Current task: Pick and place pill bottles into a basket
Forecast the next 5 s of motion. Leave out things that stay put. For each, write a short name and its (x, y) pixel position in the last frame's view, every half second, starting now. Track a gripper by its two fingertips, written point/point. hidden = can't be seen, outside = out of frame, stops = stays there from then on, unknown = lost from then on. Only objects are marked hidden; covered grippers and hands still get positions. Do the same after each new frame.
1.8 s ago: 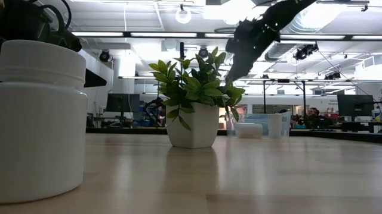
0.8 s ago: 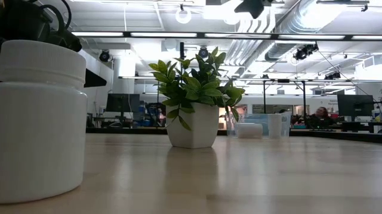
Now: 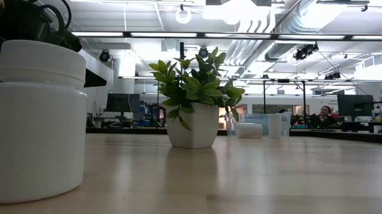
robot's right gripper: outside outside outside/(209, 6) outside outside/(207, 11) outside/(278, 23) outside/(318, 33) outside/(344, 33) outside outside/(378, 57) outside

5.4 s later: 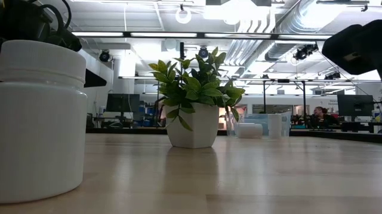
white pill bottle: hidden hidden hidden hidden hidden hidden (378, 112) (324, 87) (291, 87) (270, 91) (258, 97)
robot's right gripper: outside outside outside outside outside outside outside/(357, 94) (323, 64)/(311, 75) (286, 66)/(280, 74) (267, 76)/(264, 82) (257, 85)/(255, 88)

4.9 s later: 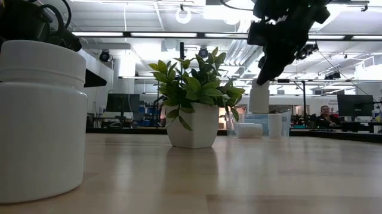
white pill bottle: (259, 96) (256, 98) (252, 96) (255, 99) (257, 101) (260, 104) (264, 111) (268, 117) (269, 120) (270, 122) (271, 125)
robot's right gripper: (258, 84)/(256, 88) (255, 89)/(254, 92) (250, 88)/(252, 89) (255, 86)/(258, 86) (258, 88)/(261, 88) (257, 96)/(259, 96) (263, 100)/(265, 100) (264, 110)/(266, 110) (265, 111)/(267, 111) (265, 111)/(268, 111) (260, 106)/(263, 106)

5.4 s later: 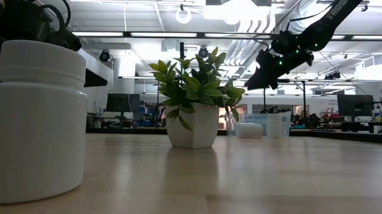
robot's left gripper: (106, 79)/(106, 78) (106, 79)/(106, 78) (106, 79)/(106, 78) (106, 79)/(106, 78) (106, 79)/(106, 78) (106, 79)/(106, 78) (107, 78)/(107, 77) (107, 74)/(107, 73) (111, 43)/(107, 25) (120, 14)/outside (92, 37)/(93, 20)
robot's right gripper: (245, 85)/(248, 89) (240, 50)/(242, 55) (231, 18)/(230, 24) (236, 16)/(235, 17) (273, 38)/(273, 38) (291, 40)/(291, 40) (294, 53)/(294, 53) (290, 55)/(290, 55) (290, 62)/(290, 62) stops

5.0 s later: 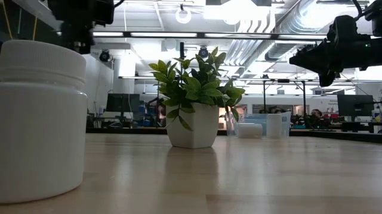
robot's left gripper: (92, 37)/(93, 20) (33, 26)/(30, 3) outside outside outside outside outside outside outside outside outside

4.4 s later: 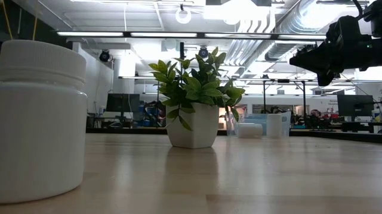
white pill bottle: hidden hidden hidden hidden hidden hidden (78, 46) (110, 56) (145, 53) (176, 51) (185, 57)
robot's left gripper: outside outside outside outside outside outside (88, 46)/(83, 23) (109, 55)/(102, 42) (143, 53)/(140, 44) (180, 53)/(183, 45) (193, 60)/(197, 52)

